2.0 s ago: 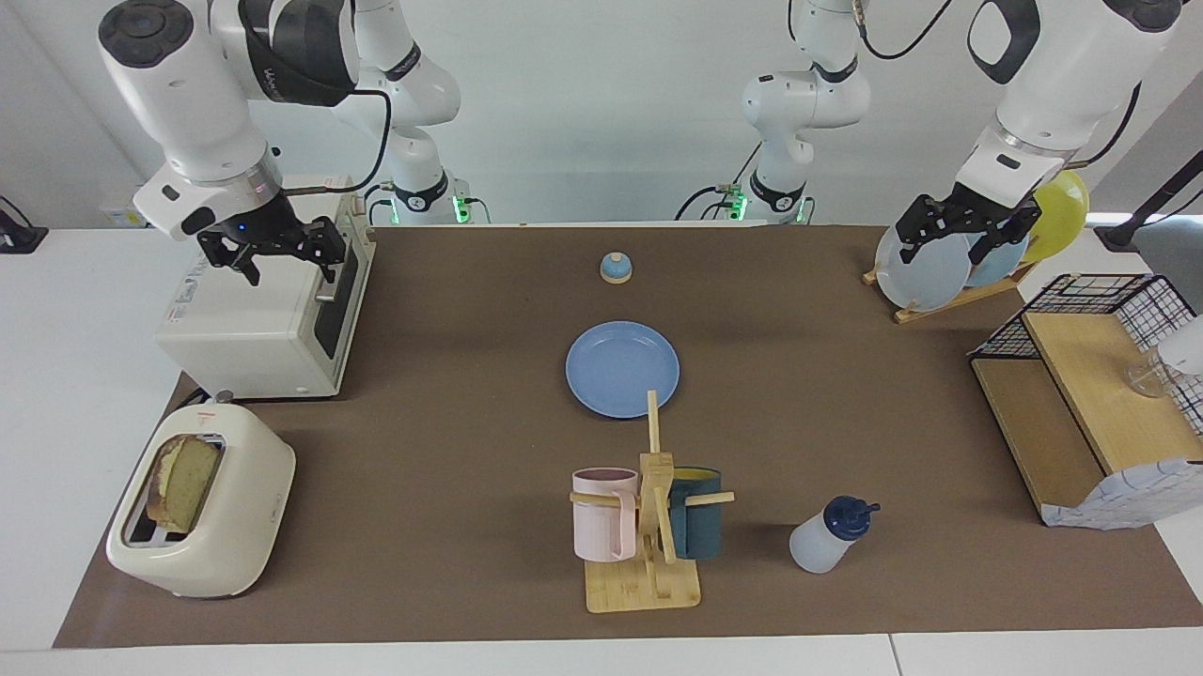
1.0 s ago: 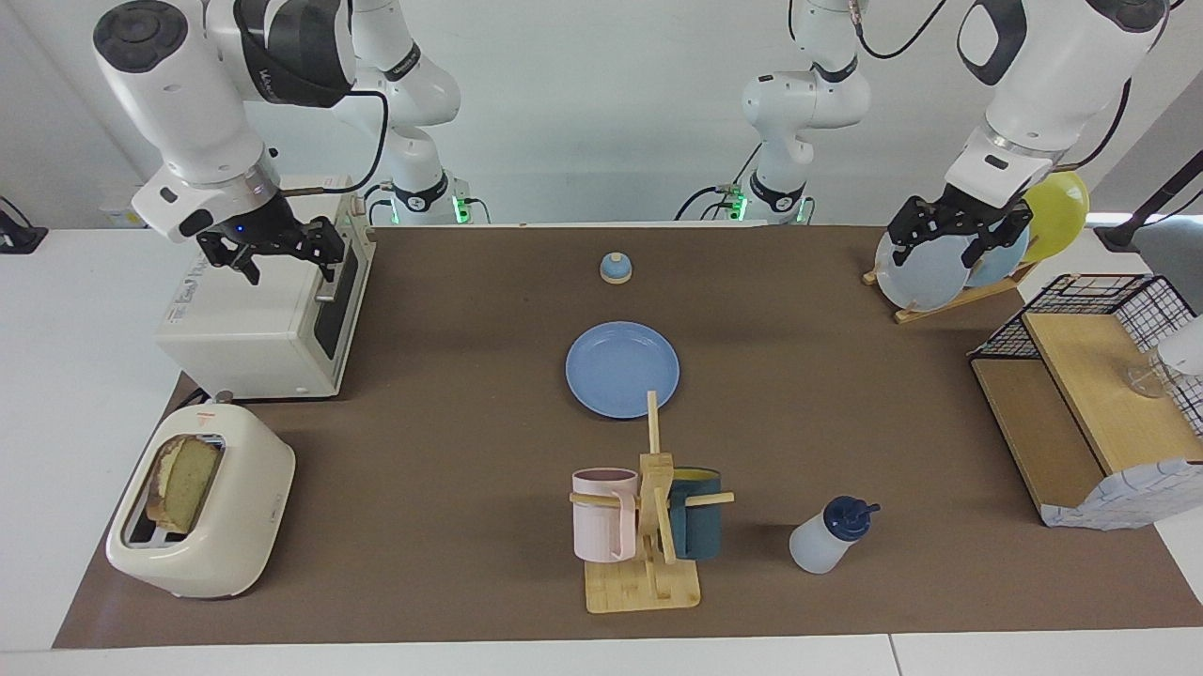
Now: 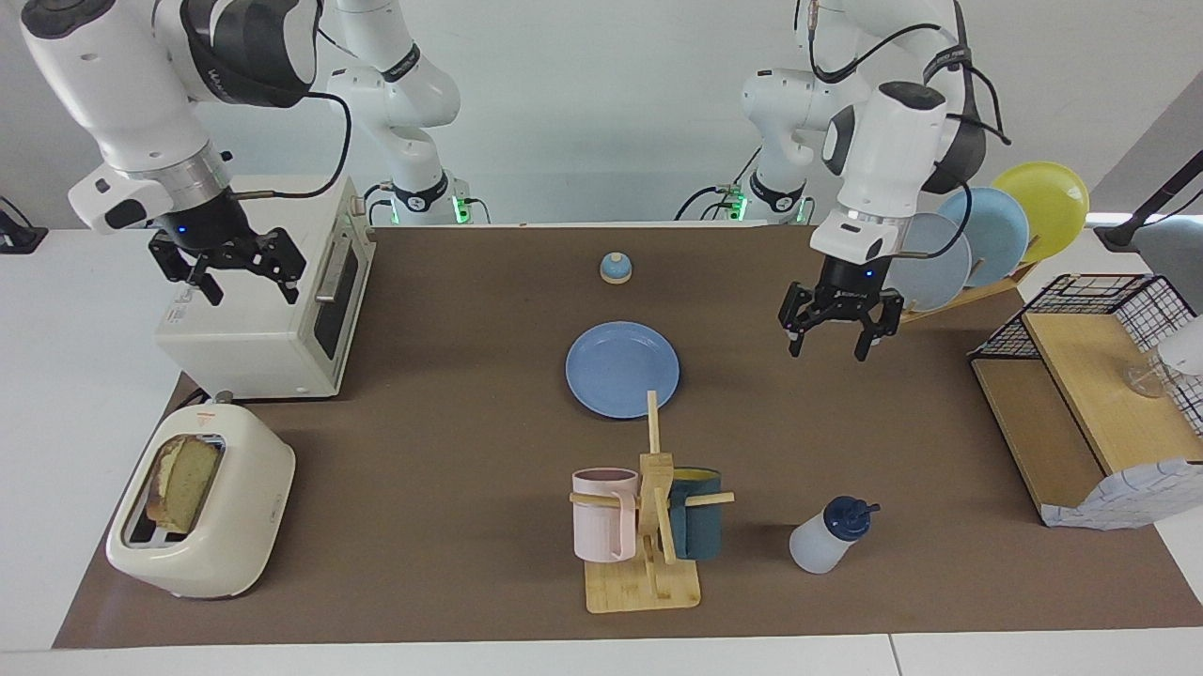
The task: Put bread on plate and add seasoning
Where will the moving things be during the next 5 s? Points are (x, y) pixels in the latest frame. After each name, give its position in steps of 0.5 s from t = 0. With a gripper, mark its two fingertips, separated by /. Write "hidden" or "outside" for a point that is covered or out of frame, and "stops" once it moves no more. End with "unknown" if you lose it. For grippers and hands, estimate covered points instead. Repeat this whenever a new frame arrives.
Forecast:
slice of bread: (182, 486) (182, 486) (182, 486) (182, 486) (195, 464) (226, 412) (357, 381) (576, 365) (666, 366) (661, 368) (658, 356)
seasoning bottle with blue cap: (829, 535) (829, 535) (829, 535) (829, 535) (829, 535) (829, 535) (829, 535) (829, 535) (829, 535) (825, 537) (859, 539)
robot's left gripper: (783, 378)/(842, 382) (760, 436)/(816, 440) (778, 489)/(833, 483) (793, 515)/(851, 507) (809, 533)/(867, 523) (798, 535)/(857, 527) (792, 541)/(850, 535) (791, 548)/(849, 542) (791, 549)/(848, 543) (805, 554)/(840, 551) (839, 558)/(868, 553)
robot's right gripper: (208, 312)/(280, 312) (131, 405)/(211, 406) (137, 450)/(211, 450) (165, 459)/(179, 459) (155, 435)/(163, 434) (192, 385)/(199, 384) (399, 335)/(405, 334) (567, 333)/(572, 332) (659, 345)/(664, 344) (648, 348)/(652, 347) (646, 337)/(650, 336)

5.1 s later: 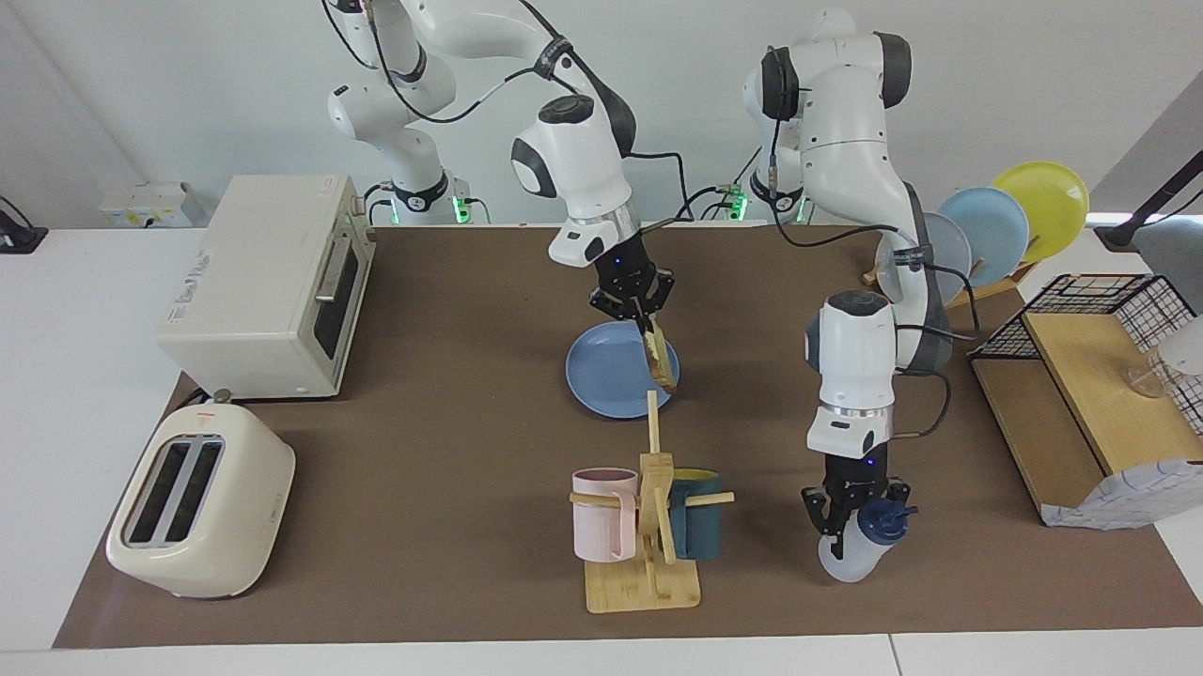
slice of bread: (658, 355) (647, 353) (639, 356) (622, 365) (611, 376) stops
seasoning bottle with blue cap: (863, 539) (878, 520) (895, 445) (886, 348) (864, 301) (835, 278) (812, 270) (799, 265) (788, 261) stops
robot's left gripper: (842, 557)/(872, 553) (866, 530)/(900, 529) (874, 443)/(910, 451) (875, 340)/(906, 357) (864, 289)/(884, 311) (833, 281)/(845, 304) (808, 273)/(817, 295) (797, 269)/(806, 292) (785, 266)/(794, 288) stops
robot's right gripper: (646, 335)/(650, 334) (643, 330)/(648, 329) (626, 338)/(630, 337) (586, 356)/(590, 356) (568, 360)/(580, 359) (559, 341)/(609, 334) (552, 276)/(610, 268) (582, 241)/(637, 236) (666, 199)/(717, 184) (703, 205)/(739, 194) (717, 224)/(744, 215)

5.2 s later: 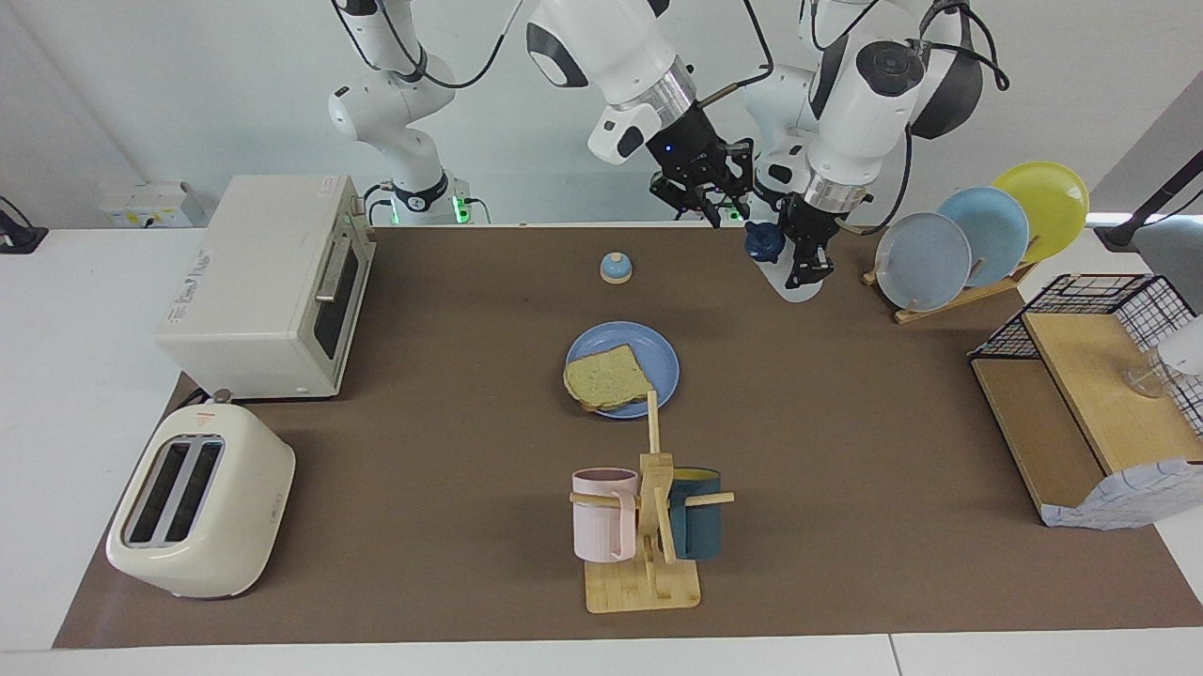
seasoning bottle with blue cap: (784, 259) (784, 260) (784, 261) (784, 261) (786, 263) (788, 264) (783, 264) (785, 264) (773, 267) (749, 274) (719, 294)
robot's left gripper: (785, 264)/(794, 286) (785, 265)/(794, 287) (785, 265)/(794, 287) (785, 266)/(795, 288) (785, 266)/(795, 288) (786, 267)/(796, 289) (784, 268)/(795, 289) (781, 268)/(792, 289) (789, 275)/(803, 294) (753, 276)/(764, 292) (723, 309)/(729, 326)
robot's right gripper: (720, 225)/(747, 217) (733, 229)/(760, 221) (737, 230)/(758, 223) (741, 230)/(761, 224) (748, 229)/(766, 223) (751, 230)/(759, 228) (753, 236)/(755, 236) (706, 259)/(737, 255) (516, 306)/(580, 300) (353, 276)/(421, 276) (305, 271)/(373, 271)

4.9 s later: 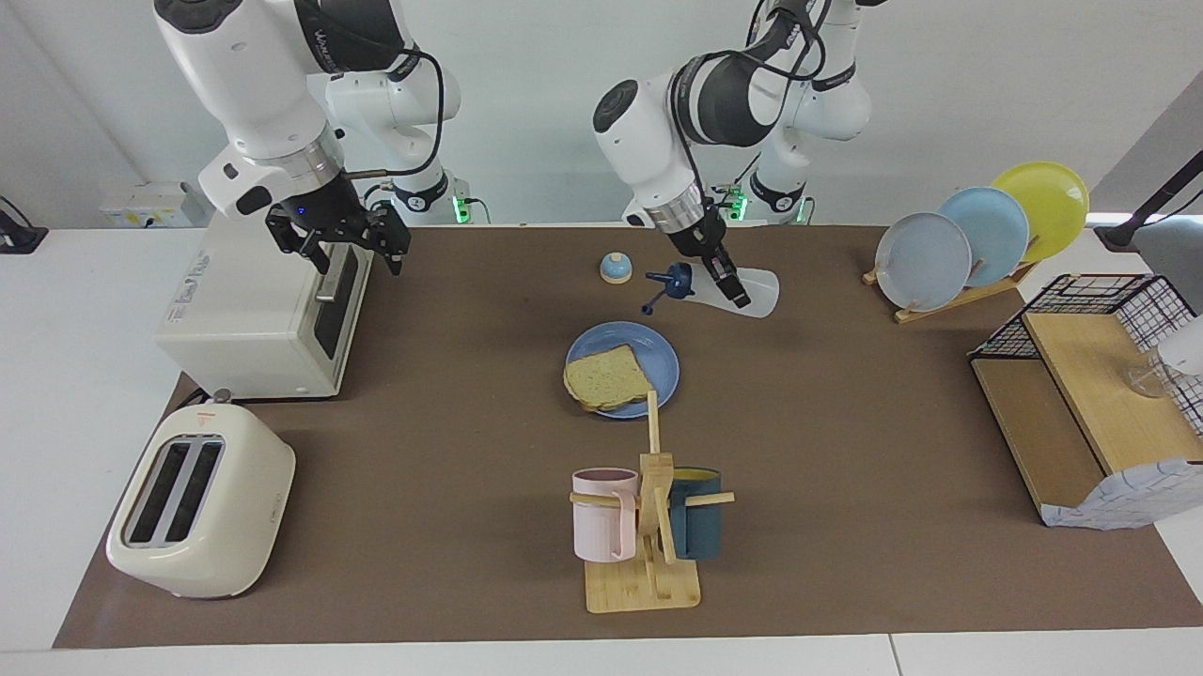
seasoning bottle with blue cap: (724, 287) (698, 326) (695, 330) (701, 327) (680, 352) (671, 355) (708, 374) (667, 352) (689, 364) (713, 356) (773, 316)
robot's left gripper: (728, 301)/(735, 318) (719, 324)/(723, 341) (721, 325)/(722, 342) (726, 322)/(723, 338) (710, 346)/(703, 361) (710, 358)/(701, 373) (728, 369)/(720, 385) (690, 346)/(680, 360) (749, 376)/(744, 392) (713, 346)/(710, 360) (801, 309)/(828, 319)
robot's right gripper: (315, 270)/(382, 270) (297, 270)/(365, 270) (287, 269)/(356, 268) (282, 271)/(350, 268) (267, 271)/(336, 270) stops

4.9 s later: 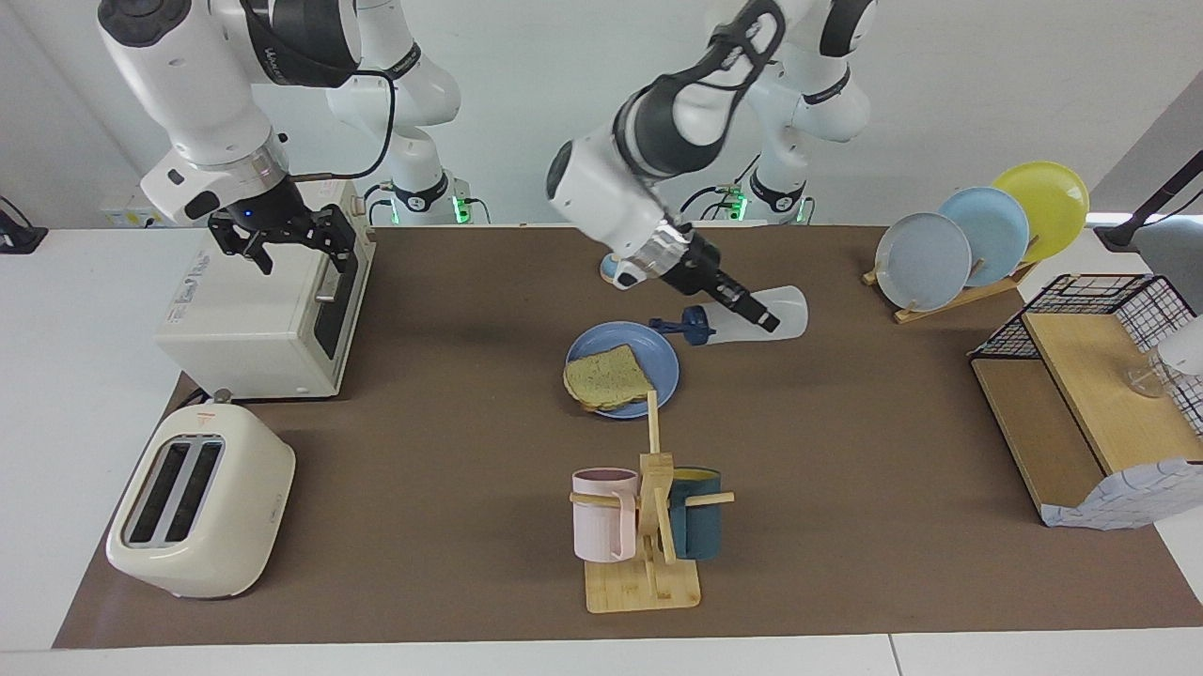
seasoning bottle with blue cap: (746, 317) (840, 346) (857, 426) (844, 468) (831, 509) stops
robot's left gripper: (780, 312)/(802, 321) (837, 371)/(872, 381) (837, 439)/(872, 445) (828, 493)/(861, 498) (816, 521)/(847, 526) (811, 526)/(842, 532) (810, 527)/(836, 532) (800, 522)/(845, 530) (795, 516)/(856, 527) (813, 503)/(872, 512) (743, 421)/(800, 433)

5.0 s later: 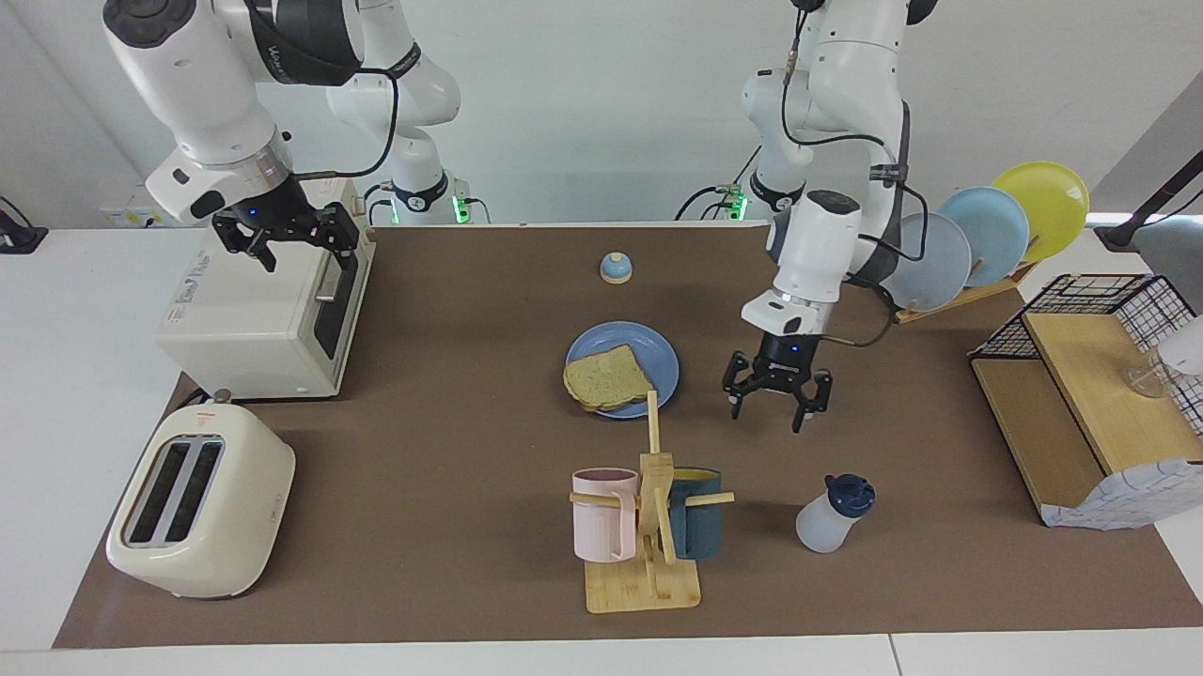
robot's left gripper: (749, 424)/(805, 436) (739, 338)/(802, 348) (889, 300)/(958, 309) (940, 283)/(1009, 292) (950, 271)/(1019, 275) (932, 200)/(998, 201) (917, 250)/(981, 250) (928, 256)/(994, 255) stops

